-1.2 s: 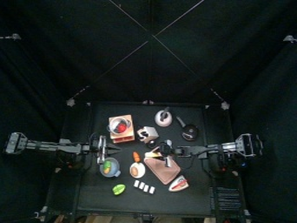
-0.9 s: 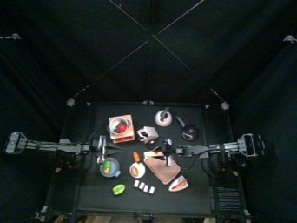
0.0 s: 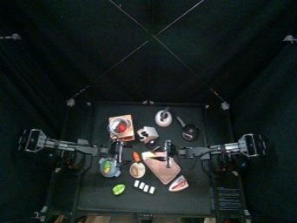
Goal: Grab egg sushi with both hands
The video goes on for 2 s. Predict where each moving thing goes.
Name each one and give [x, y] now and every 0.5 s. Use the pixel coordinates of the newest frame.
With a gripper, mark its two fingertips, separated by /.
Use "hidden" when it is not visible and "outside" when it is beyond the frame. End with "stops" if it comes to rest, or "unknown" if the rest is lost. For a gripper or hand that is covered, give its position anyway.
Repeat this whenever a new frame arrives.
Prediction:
robot's left gripper: [134, 150]/[132, 162] [143, 150]/[142, 162] [146, 149]/[145, 161] stops

